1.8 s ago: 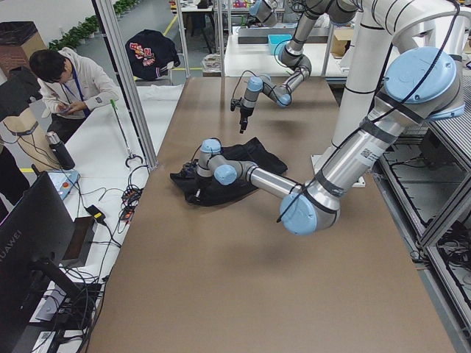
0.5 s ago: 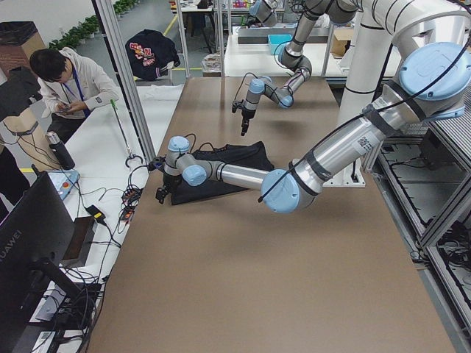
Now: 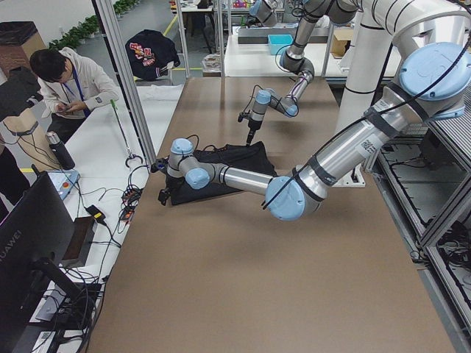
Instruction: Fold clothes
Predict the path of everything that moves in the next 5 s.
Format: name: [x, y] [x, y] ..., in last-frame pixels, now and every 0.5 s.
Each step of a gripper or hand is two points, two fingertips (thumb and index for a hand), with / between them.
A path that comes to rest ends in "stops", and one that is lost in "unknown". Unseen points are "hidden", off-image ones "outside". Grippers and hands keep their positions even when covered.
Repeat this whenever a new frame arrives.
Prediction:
black garment: [222, 173] [222, 173] [223, 173] [230, 171] [236, 169] stops
right gripper: [247, 146]/[249, 146] [249, 145]/[252, 146] [252, 145]/[255, 146] [263, 146]/[266, 147] [272, 147]/[275, 148] [273, 146]/[276, 147] [273, 145]/[277, 147] [273, 144]/[280, 148] [273, 144]/[283, 149] [275, 146]/[283, 150] [277, 148]/[283, 151]

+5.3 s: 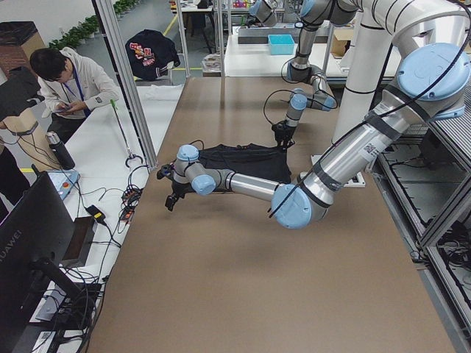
right gripper: [278, 149]/[283, 152] [279, 149]/[284, 152] [280, 149]/[285, 152] [280, 149]/[285, 152] [280, 151]/[284, 153] [280, 151]/[283, 153] [280, 151]/[283, 152] [280, 151]/[283, 152] [281, 150]/[284, 151] [283, 146]/[286, 147] [285, 142]/[288, 143]

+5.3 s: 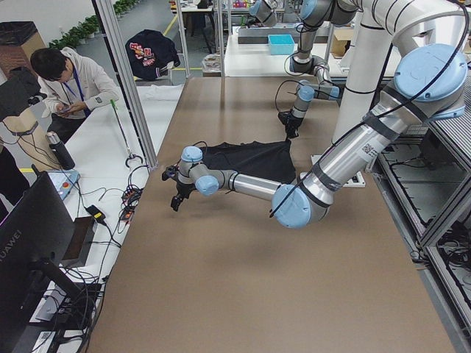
left gripper: [171, 207]/[177, 211] [177, 202]/[181, 206] [182, 198]/[185, 201] [212, 193]/[216, 196] [246, 188]/[251, 190] [280, 183]/[285, 184] [289, 182]/[295, 184] [293, 183]/[298, 186] [296, 183]/[300, 187] [295, 180]/[300, 184] [294, 179]/[299, 182]
right gripper: [286, 140]/[289, 140] [277, 135]/[281, 139] [268, 131]/[272, 138] [265, 131]/[270, 137] [264, 132]/[269, 135] [262, 133]/[268, 133] [262, 133]/[268, 132] [261, 133]/[268, 132] [261, 133]/[268, 132] [261, 133]/[268, 132] [266, 137]/[272, 136]

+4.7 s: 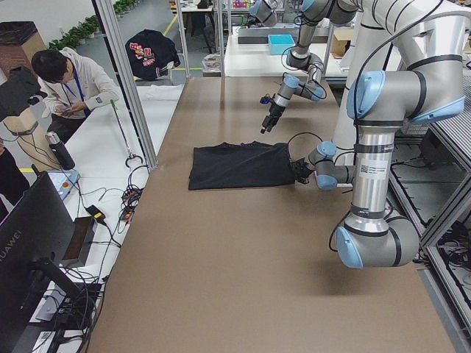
green-handled reacher tool: [124, 133] [124, 133] [124, 133] [124, 133] [124, 133] [124, 133] [124, 133] [124, 133] [122, 133] [118, 132] [112, 133]
left gripper: [294, 179]/[300, 183] [294, 178]/[298, 181] [294, 178]/[297, 180] [294, 178]/[297, 180] [294, 178]/[297, 180] [294, 178]/[297, 180] [294, 178]/[297, 180] [294, 178]/[297, 180] [294, 176]/[297, 178] [294, 173]/[297, 176] [283, 165]/[286, 167]
right gripper: [261, 133]/[268, 132] [270, 140]/[275, 140] [276, 144]/[280, 144] [280, 145]/[284, 146] [282, 146]/[286, 148] [283, 146]/[286, 148] [284, 147]/[286, 148] [284, 147]/[286, 148] [284, 144]/[287, 145] [285, 141]/[287, 142] [276, 134]/[279, 136]
human hand on the left: [64, 107]/[66, 110] [66, 110]/[68, 113] [63, 109]/[64, 113] [57, 105]/[56, 110] [56, 108]/[54, 113] [57, 112]/[54, 116] outside outside outside outside outside
human hand on the right: [69, 106]/[66, 112] [70, 106]/[67, 112] [74, 105]/[71, 110] [80, 103]/[77, 108] [81, 103]/[78, 108] [83, 103]/[81, 108] [91, 101]/[91, 107] [98, 99]/[101, 107] [100, 99]/[103, 106] [100, 99]/[102, 106] [95, 89]/[96, 93]

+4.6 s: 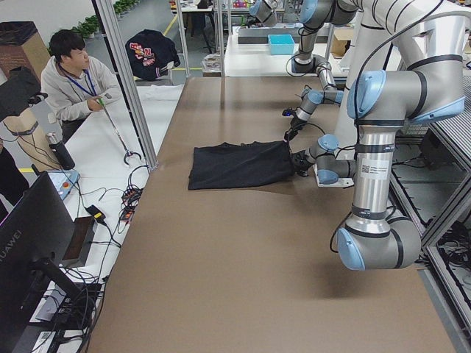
black garment: [241, 165] [238, 165] [235, 165] [232, 166] [229, 166] [225, 167] stops
green-handled reacher tool: [118, 132] [111, 133] [103, 135] stops
left gripper: [294, 173]/[297, 175] [280, 163]/[283, 165] [265, 153]/[268, 154] [248, 155]/[251, 157] [230, 165]/[234, 166] [212, 175]/[216, 176] [202, 178]/[206, 180] [199, 178]/[203, 181] [197, 177]/[200, 181] [197, 183]/[201, 187] [199, 188]/[203, 192]
right gripper: [285, 140]/[287, 141] [274, 133]/[277, 134] [264, 125]/[266, 127] [249, 127]/[252, 129] [233, 134]/[236, 135] [217, 140]/[220, 142] [213, 144]/[216, 145] [219, 145]/[222, 146] [224, 146]/[228, 147] [221, 148]/[224, 150] [209, 146]/[212, 148]
human hand on the right: [99, 99]/[102, 106] [94, 86]/[95, 90] [89, 74]/[87, 74] [88, 69]/[85, 67] [89, 68]/[86, 66] [90, 67]/[87, 64] [90, 65]/[87, 62] [88, 62]/[85, 59] [86, 59]/[83, 56] stops

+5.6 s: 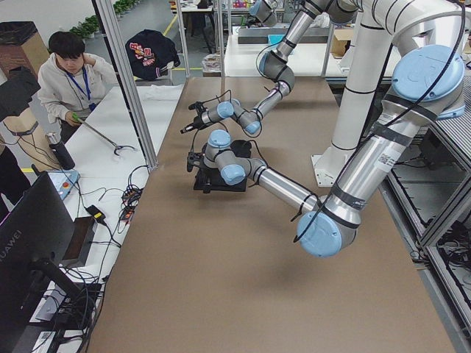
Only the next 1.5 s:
left gripper: [205, 190]/[208, 193] [201, 214]/[204, 217] [197, 237]/[200, 240] [194, 252]/[198, 254]
right gripper: [180, 132]/[183, 134] [194, 123]/[198, 125] [208, 115]/[213, 116] [216, 110]/[222, 110]

